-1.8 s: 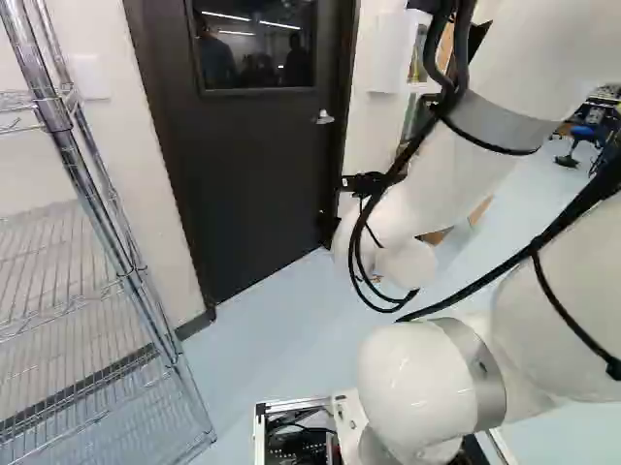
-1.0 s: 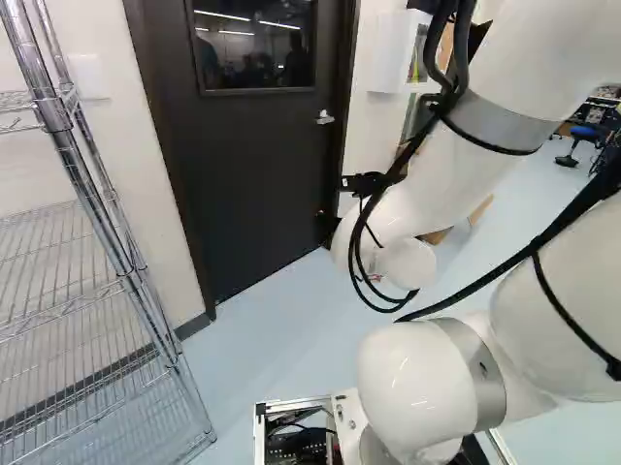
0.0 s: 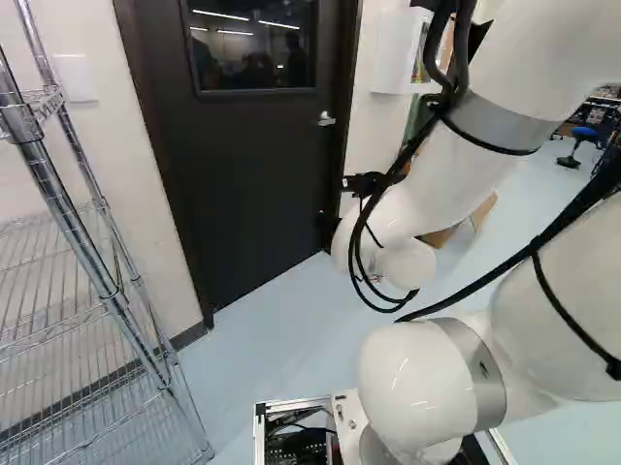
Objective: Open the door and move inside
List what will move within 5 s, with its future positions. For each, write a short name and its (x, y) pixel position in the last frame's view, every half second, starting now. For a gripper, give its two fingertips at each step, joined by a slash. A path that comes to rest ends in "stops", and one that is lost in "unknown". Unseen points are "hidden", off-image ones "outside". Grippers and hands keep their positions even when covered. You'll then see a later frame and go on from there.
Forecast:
dark door with window: (251, 133) (248, 136) (244, 139) (238, 144) (238, 148) (237, 153) (226, 158) (221, 161) stops
robot's right gripper: (321, 211)/(363, 209) (321, 211)/(363, 209) (321, 211)/(363, 209) (321, 211)/(363, 209) (321, 211)/(363, 209) (321, 211)/(363, 209) (321, 211)/(363, 209) (321, 211)/(363, 209) (321, 209)/(362, 207) (320, 201)/(361, 199) (323, 186)/(364, 186)

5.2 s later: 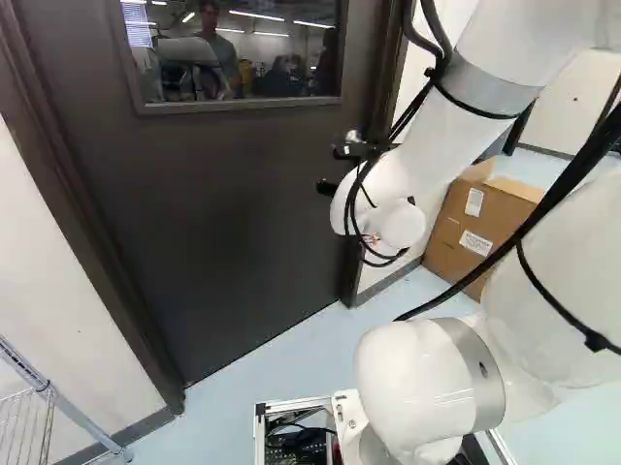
robot's right gripper: (324, 180)/(365, 180) (324, 167)/(365, 165) (323, 155)/(362, 149) (323, 147)/(361, 136) (325, 144)/(360, 126) (325, 148)/(357, 127) (321, 146)/(351, 125) (320, 154)/(349, 134) (319, 164)/(347, 145) (320, 172)/(348, 155) (320, 180)/(349, 165)

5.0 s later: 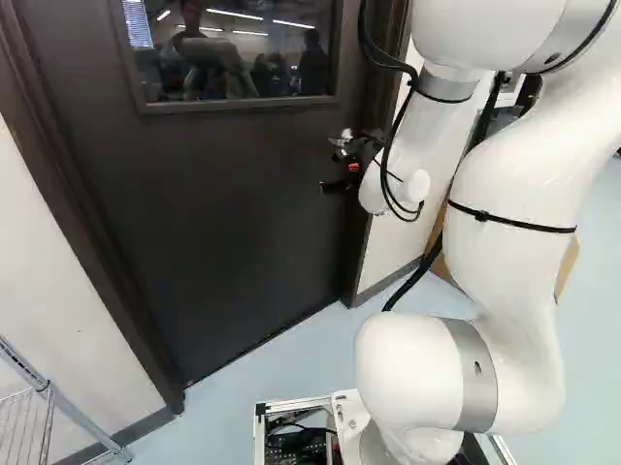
dark door with window: (218, 160) (218, 160) (218, 160) (218, 160) (214, 159) (209, 157) (204, 155) (199, 153) (194, 152) stops
robot's right gripper: (320, 180)/(349, 165) (320, 186)/(348, 171) (315, 186)/(343, 170) (309, 183)/(335, 167) (301, 178)/(326, 162) (292, 175)/(315, 158) (284, 172)/(305, 155) (276, 170)/(295, 152) (271, 168)/(290, 150) (272, 168)/(292, 150) (275, 168)/(297, 152)

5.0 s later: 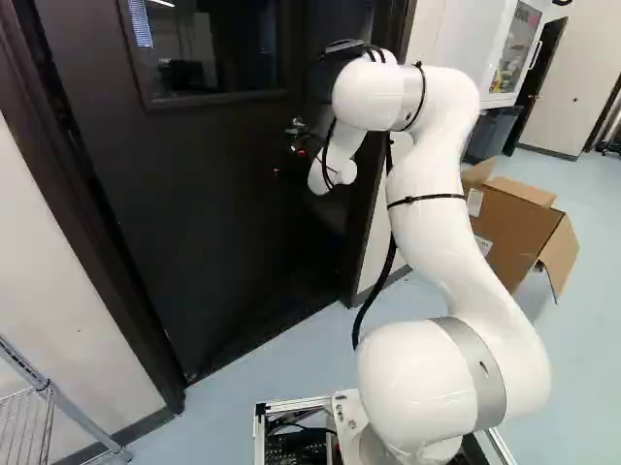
robot's right gripper: (275, 168)/(297, 152) (279, 169)/(303, 154) (284, 170)/(311, 157) (290, 171)/(320, 161) (298, 173)/(330, 166) (305, 177)/(340, 173) (310, 183)/(347, 181) (310, 190)/(349, 188) stops

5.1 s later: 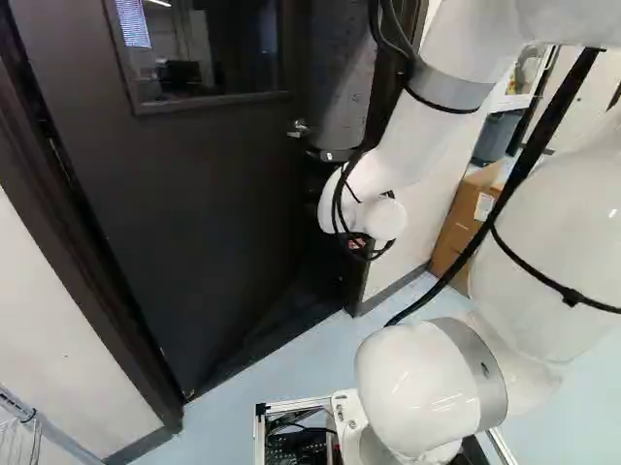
dark door with window: (188, 155) (202, 159) (194, 163) (188, 167) (185, 169) (185, 169) (185, 168) (184, 168) (183, 168) (179, 167) (174, 165)
robot's right gripper: (310, 190)/(349, 188) (310, 190)/(349, 188) (310, 190)/(349, 188) (310, 190)/(349, 188) (310, 190)/(349, 188) (310, 188)/(348, 187) (309, 182)/(346, 183) (307, 177)/(343, 180) (303, 172)/(338, 176) (295, 169)/(329, 173) (287, 167)/(320, 171)

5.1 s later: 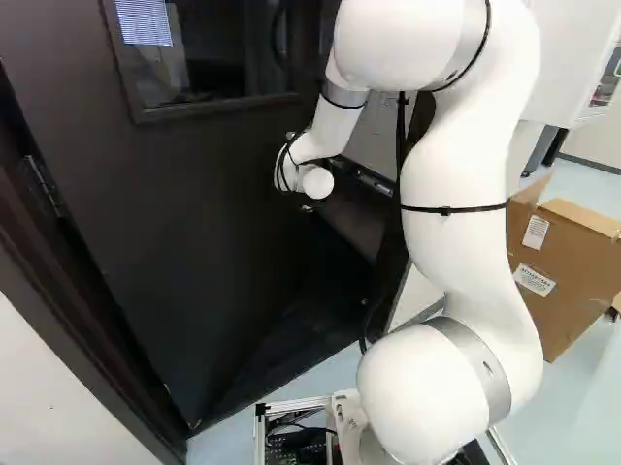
dark door with window: (173, 165) (168, 164) (163, 163) (158, 162) (152, 161) (146, 160) (141, 159) stops
robot's right gripper: (285, 167)/(318, 170) (276, 164)/(308, 168) (267, 162)/(299, 167) (258, 160)/(289, 166) (246, 160)/(277, 165) (234, 159)/(265, 164) (221, 160)/(253, 163) (217, 164)/(250, 167) (214, 169)/(250, 170) (211, 169)/(246, 170) (203, 169)/(239, 170)

